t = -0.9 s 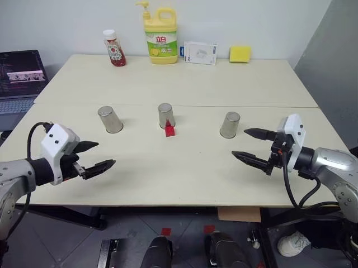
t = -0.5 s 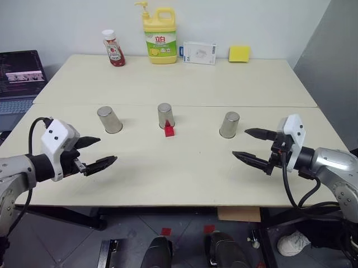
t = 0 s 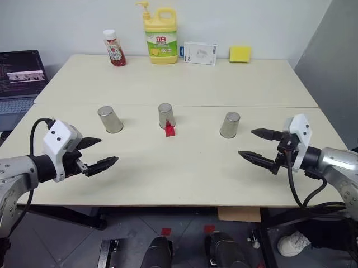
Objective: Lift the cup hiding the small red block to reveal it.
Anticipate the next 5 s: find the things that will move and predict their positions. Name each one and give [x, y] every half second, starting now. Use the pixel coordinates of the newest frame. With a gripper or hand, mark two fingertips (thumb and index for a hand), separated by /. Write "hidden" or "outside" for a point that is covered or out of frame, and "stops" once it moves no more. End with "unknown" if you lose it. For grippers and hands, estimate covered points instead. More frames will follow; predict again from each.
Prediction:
small red block: [169, 131] [169, 131] [169, 131] hidden hidden hidden hidden hidden hidden [211, 127] [208, 126]
steel cup: [166, 116] [166, 116] [166, 116] [168, 124] [175, 121] [196, 122] [213, 122] [212, 118] [211, 113] [218, 104] [241, 125]
steel cup: [229, 125] [229, 125] [229, 125] [229, 125] [217, 124] [184, 123] [159, 123] [159, 123] [159, 123] [159, 123] [156, 123]
left gripper: [102, 140]/[119, 158] [106, 140]/[122, 158] [108, 141]/[124, 159] [108, 141]/[123, 160] [111, 140]/[126, 159] [120, 137]/[133, 156] [131, 135]/[142, 155] [134, 135]/[145, 155] [138, 135]/[148, 156] [142, 134]/[152, 156] [152, 134]/[161, 157]
right gripper: [251, 131]/[238, 151] [255, 132]/[242, 153] [256, 132]/[244, 153] [255, 132]/[242, 152] [252, 129]/[239, 149] [246, 123]/[232, 142] [240, 116]/[223, 130] [231, 110]/[216, 122] [222, 105]/[208, 114] [223, 95]/[210, 102] [244, 113]/[232, 122]
hand on the left: outside outside [243, 85]/[232, 87] [195, 119]/[181, 119] [174, 127]/[159, 126] outside outside outside outside outside outside
hand on the right: outside outside outside [253, 112]/[246, 136] [238, 119]/[228, 136] outside outside outside outside outside outside

